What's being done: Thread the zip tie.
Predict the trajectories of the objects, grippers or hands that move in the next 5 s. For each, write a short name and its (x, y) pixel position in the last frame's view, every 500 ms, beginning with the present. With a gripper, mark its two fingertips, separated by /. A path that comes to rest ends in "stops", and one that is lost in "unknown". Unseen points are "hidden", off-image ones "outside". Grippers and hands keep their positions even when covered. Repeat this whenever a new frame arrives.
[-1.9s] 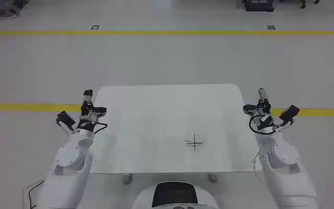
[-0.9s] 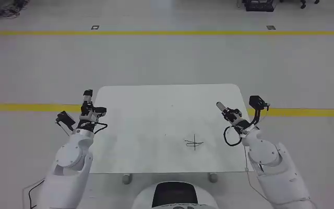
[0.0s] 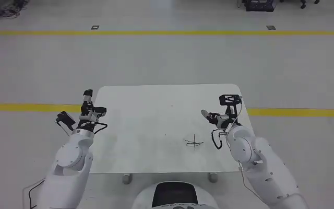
robot's right gripper: (201, 111)/(228, 111) (192, 124)/(219, 118) (191, 129)/(218, 123) (190, 134)/(215, 128) (187, 141)/(211, 132) (191, 142)/(210, 124) (194, 144)/(210, 124) (194, 148)/(206, 126) (190, 151)/(202, 129) (189, 151)/(201, 130) (191, 146)/(198, 134)

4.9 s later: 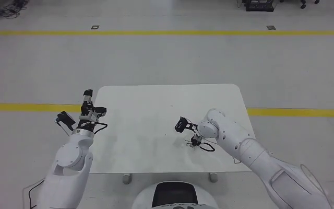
robot's right gripper: (190, 148)/(199, 132) (192, 144)/(195, 139) (191, 144)/(194, 139) (191, 143)/(193, 141) (191, 143)/(192, 141) (191, 142)/(192, 142) (191, 143)/(192, 142) (191, 142)/(191, 142) (191, 140)/(191, 140) (193, 139)/(193, 139) (195, 139)/(195, 139)

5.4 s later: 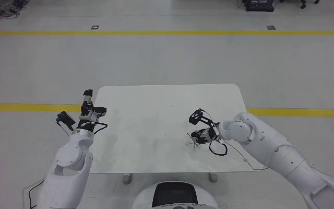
black zip tie: (193, 140) (194, 139) (196, 137) (197, 136) (196, 134) (195, 131) (195, 125) (194, 120) (194, 117) (195, 114) (195, 112)
robot's left gripper: (101, 109)/(89, 91) (101, 109)/(89, 91) (101, 109)/(89, 91) (101, 109)/(89, 91) (101, 109)/(89, 91) (113, 108)/(113, 94) (124, 108)/(127, 96) (158, 110)/(177, 108) (159, 111)/(184, 115) (162, 111)/(190, 121) (158, 109)/(188, 124)
robot's right gripper: (192, 139)/(192, 139) (195, 138)/(195, 138) (193, 134)/(193, 133) (196, 134)/(196, 134) (196, 134)/(196, 134) (194, 128)/(194, 128) (194, 125)/(194, 125) (193, 117)/(193, 117) (194, 115)/(194, 115) (194, 112)/(194, 113) (196, 109)/(196, 109)

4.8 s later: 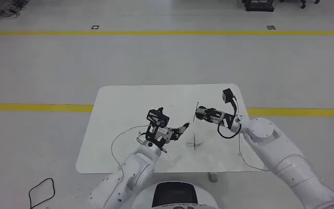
black zip tie: (196, 112) (195, 112) (193, 111) (192, 109) (190, 108) (191, 106) (190, 106) (189, 107) (188, 108) (188, 108) (183, 110)
robot's left gripper: (160, 109)/(189, 125) (161, 106)/(188, 127) (162, 103)/(187, 124) (171, 100)/(189, 125) (172, 99)/(190, 124) (177, 97)/(189, 121) (181, 101)/(190, 120) (184, 104)/(189, 115) (184, 104)/(188, 113) (186, 109)/(186, 109) (182, 110)/(183, 111)
robot's right gripper: (196, 110)/(196, 110) (195, 110)/(195, 110) (194, 109)/(194, 110) (192, 107)/(192, 107) (191, 106)/(191, 106) (191, 105)/(191, 105) (192, 104)/(192, 104) (190, 105)/(190, 105) (189, 106)/(190, 106) (189, 106)/(189, 106) (192, 103)/(195, 113)

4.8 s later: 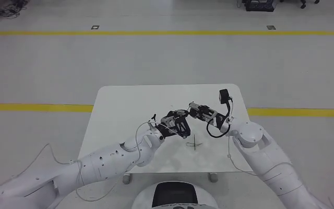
black zip tie: (187, 109) (176, 110) (172, 106) (174, 110) (176, 113) (178, 112) (175, 110) (170, 106) (170, 105) (170, 105) (174, 109)
robot's left gripper: (186, 110)/(186, 110) (176, 110)/(176, 110) (172, 106)/(172, 106) (174, 118)/(174, 118) (174, 113)/(174, 113) (176, 112)/(177, 112) (173, 111)/(173, 111) (167, 104)/(167, 104) (167, 104)/(167, 104) (167, 104)/(167, 104) (171, 110)/(171, 109)
robot's right gripper: (190, 104)/(191, 108) (195, 106)/(199, 118) (195, 106)/(199, 118) (195, 106)/(199, 118) (197, 110)/(198, 119) (200, 115)/(197, 123) (199, 114)/(195, 123) (197, 112)/(192, 122) (198, 111)/(191, 121) (197, 105)/(190, 117) (196, 104)/(188, 117)

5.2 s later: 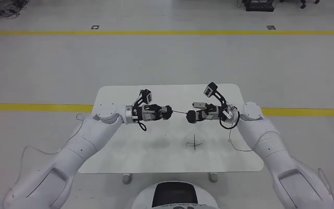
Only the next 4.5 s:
robot's left gripper: (172, 111)/(172, 111) (173, 111)/(173, 111) (173, 111)/(173, 111) (173, 112)/(173, 112) (173, 112)/(173, 112) (173, 112)/(173, 112) (173, 112)/(173, 112) (173, 114)/(173, 110) (171, 123)/(173, 104) (175, 125)/(176, 105)
robot's right gripper: (194, 104)/(187, 118) (189, 109)/(185, 116) (188, 111)/(186, 116) (187, 112)/(186, 115) (186, 113)/(186, 114) (186, 113)/(186, 113) (186, 113)/(186, 113) (186, 112)/(186, 113) (184, 114)/(184, 114) (183, 115)/(183, 115)

